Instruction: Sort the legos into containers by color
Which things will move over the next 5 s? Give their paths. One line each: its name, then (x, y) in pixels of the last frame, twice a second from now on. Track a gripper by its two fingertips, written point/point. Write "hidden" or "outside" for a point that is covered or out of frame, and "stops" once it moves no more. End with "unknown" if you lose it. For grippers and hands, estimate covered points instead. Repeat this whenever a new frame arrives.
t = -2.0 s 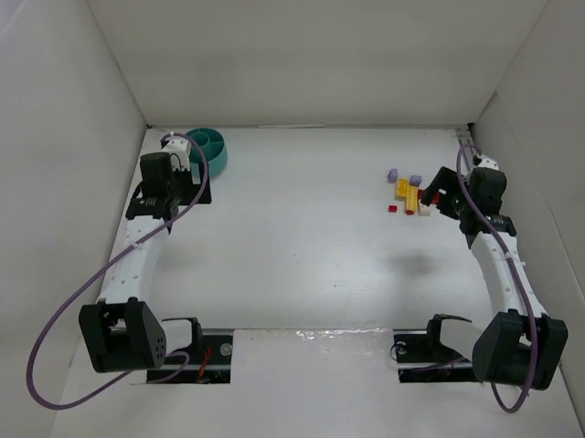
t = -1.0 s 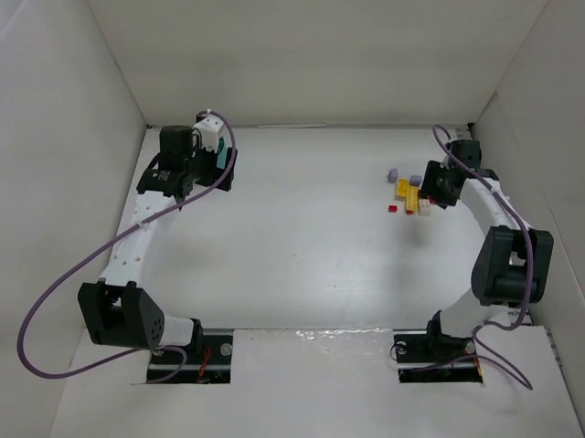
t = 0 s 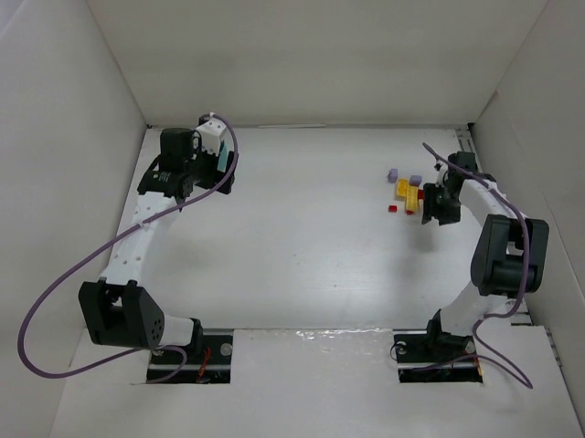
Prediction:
white lego brick: (424, 208) (424, 208) (423, 208) (399, 194) (356, 173) (332, 181) (309, 188) (296, 192) hidden hidden (199, 162)
robot's left gripper: (201, 167)/(234, 179) (198, 164)/(232, 176) (196, 163)/(230, 175) (211, 168)/(242, 183) (255, 168)/(274, 173) (285, 176)/(297, 180) (289, 181)/(299, 182) (293, 184)/(302, 184) (299, 185)/(304, 186) (299, 184)/(302, 185) (229, 160)/(235, 159)
robot's right gripper: (423, 222)/(439, 223) (420, 221)/(436, 224) (416, 206)/(429, 209) (415, 202)/(425, 203) (340, 186)/(347, 180) (309, 199)/(316, 191) (299, 196)/(307, 187) (297, 197)/(304, 188) (296, 195)/(304, 186) (295, 201)/(314, 180) (344, 206)/(367, 193)

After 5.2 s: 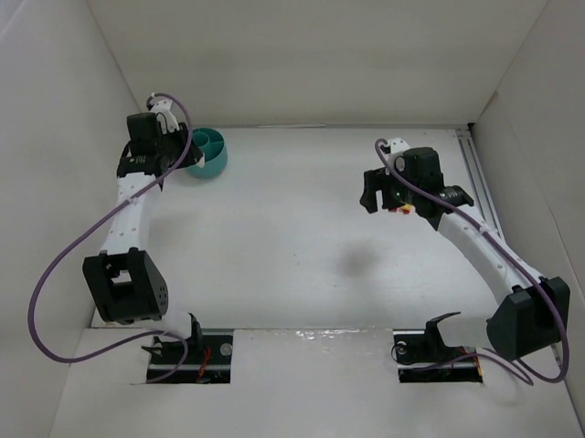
white lego brick: (199, 162) (192, 157) (188, 154) (188, 153) (192, 155) (198, 155) (207, 157) (209, 157) hidden hidden hidden
robot's left gripper: (194, 154)/(201, 153) (184, 153)/(190, 149) (176, 147)/(181, 142) (179, 149)/(184, 144) (184, 152)/(189, 147) (192, 153)/(198, 148) (204, 157)/(209, 152) (201, 158)/(211, 149) (203, 123)/(216, 117) (226, 119)/(252, 127) (234, 128)/(258, 138)
robot's right gripper: (360, 201)/(384, 193) (359, 199)/(383, 193) (359, 199)/(383, 193) (358, 197)/(382, 191) (357, 196)/(381, 191) (357, 196)/(381, 191) (357, 196)/(381, 190) (357, 196)/(381, 190) (369, 196)/(392, 193) (438, 213)/(461, 208) (451, 208)/(469, 198)

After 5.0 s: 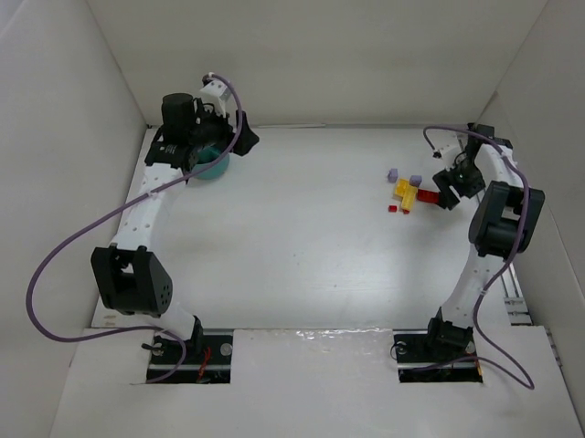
black lego brick: (443, 200) (443, 200) (443, 200) (445, 199) (447, 204) (447, 207) (447, 207) (447, 207) (447, 207) (445, 207) (426, 196)
robot's left gripper: (233, 128)/(258, 138) (231, 133)/(255, 141) (231, 132)/(256, 140) (231, 131)/(256, 139) (233, 132)/(257, 139) (234, 132)/(259, 140) (235, 133)/(259, 140) (234, 134)/(259, 141) (234, 132)/(259, 139) (234, 133)/(259, 140) (241, 145)/(264, 150)
robot's right gripper: (450, 209)/(468, 198) (439, 207)/(456, 195) (440, 208)/(454, 196) (445, 205)/(448, 201) (441, 213)/(442, 212) (429, 212)/(450, 201) (439, 215)/(461, 208) (437, 213)/(460, 208) (438, 211)/(457, 208) (441, 211)/(454, 208) (433, 208)/(446, 206)

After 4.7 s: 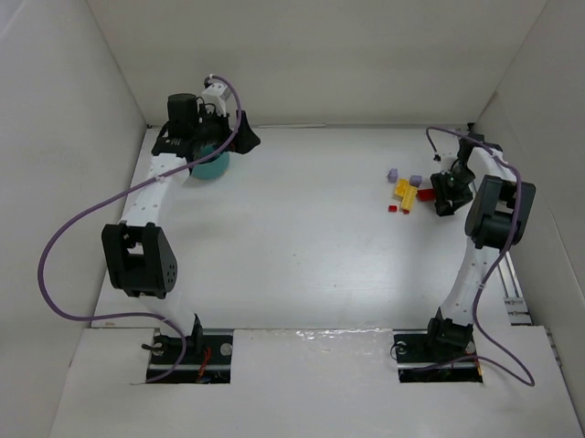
black lego brick: (444, 208) (412, 186) (327, 191) (310, 193) (302, 193) (299, 193) hidden (203, 152) (189, 149) (185, 143) (185, 145)
robot's left gripper: (235, 134)/(259, 140) (248, 158)/(268, 159) (270, 166)/(281, 163) (287, 174)/(294, 172) (294, 185)/(299, 184) (296, 188)/(298, 188) (294, 187)/(295, 187) (205, 152)/(207, 151) (180, 141)/(183, 140) (179, 135)/(181, 134) (179, 139)/(182, 139)
robot's right gripper: (439, 213)/(453, 211) (407, 191)/(419, 187) (325, 196)/(334, 188) (301, 203)/(310, 193) (301, 198)/(310, 188) (299, 200)/(309, 189) (297, 203)/(314, 186) (355, 177)/(381, 169) (360, 180)/(387, 176) (362, 185)/(388, 181) (361, 187)/(387, 183)

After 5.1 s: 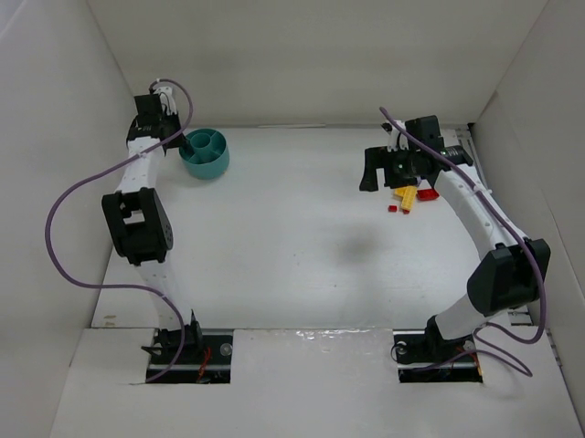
black lego brick: (186, 146) (183, 148) (184, 149) (188, 153) (192, 157) (195, 160) (195, 160) (195, 160) (199, 167) (201, 167) (204, 168)
robot's left gripper: (179, 140)/(182, 140) (178, 141)/(181, 141) (179, 148)/(181, 147) (178, 152)/(186, 151) (176, 152)/(189, 150) (167, 145)/(182, 143) (165, 135)/(179, 133) (169, 142)/(183, 140) (173, 157)/(187, 157) (174, 161)/(188, 160) (181, 161)/(194, 160)

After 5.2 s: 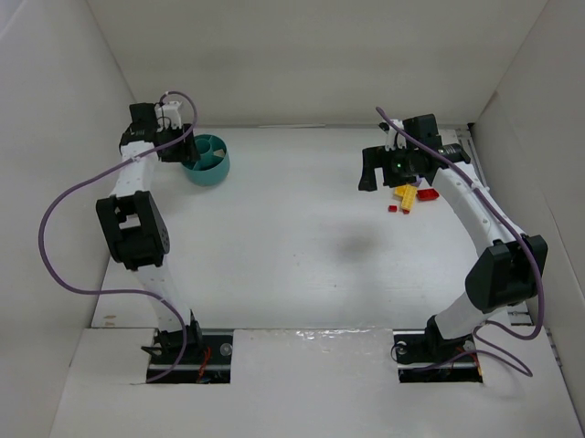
robot's left gripper: (186, 157)/(199, 157) (189, 166)/(206, 168) (192, 168)/(208, 170) (201, 170)/(216, 172) (207, 170)/(221, 171) (207, 169)/(221, 171) (203, 169)/(218, 171) (201, 170)/(216, 172) (198, 154)/(214, 157) (153, 114)/(192, 120) (162, 148)/(196, 153)
robot's right gripper: (360, 187)/(386, 182) (361, 186)/(387, 181) (361, 187)/(387, 181) (361, 187)/(387, 181) (361, 187)/(387, 181) (361, 187)/(387, 181) (361, 187)/(387, 181) (362, 188)/(388, 182) (362, 189)/(388, 182) (370, 177)/(398, 170) (383, 185)/(409, 180)

